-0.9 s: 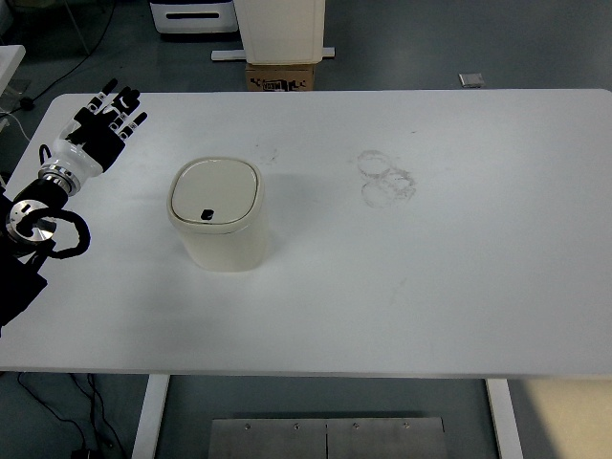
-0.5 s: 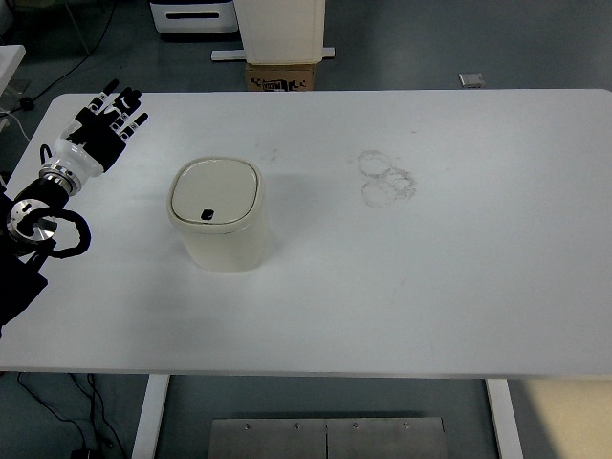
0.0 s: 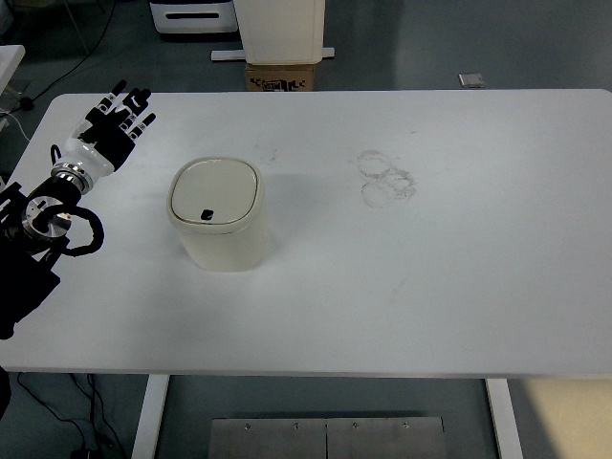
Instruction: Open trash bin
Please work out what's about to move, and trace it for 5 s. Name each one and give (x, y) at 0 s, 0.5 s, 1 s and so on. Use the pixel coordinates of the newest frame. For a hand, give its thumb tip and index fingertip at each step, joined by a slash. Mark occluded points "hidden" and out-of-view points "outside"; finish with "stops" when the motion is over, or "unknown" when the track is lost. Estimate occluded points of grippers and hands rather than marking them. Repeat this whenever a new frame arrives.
cream trash bin with hinged lid: (218, 213) (218, 213) (218, 213) (218, 213) (218, 213) (218, 213) (218, 213) (218, 212) (218, 205) (216, 199) (217, 197)
black and white robot hand: (148, 92)/(124, 82) (169, 69)/(149, 60) (186, 44)/(204, 17) (225, 57)/(235, 26) (242, 130)/(234, 103) (193, 194)/(190, 151) (187, 231)/(188, 185) (185, 247)/(188, 202) (197, 189)/(200, 145) (203, 86)/(207, 58) (189, 23)/(191, 5)

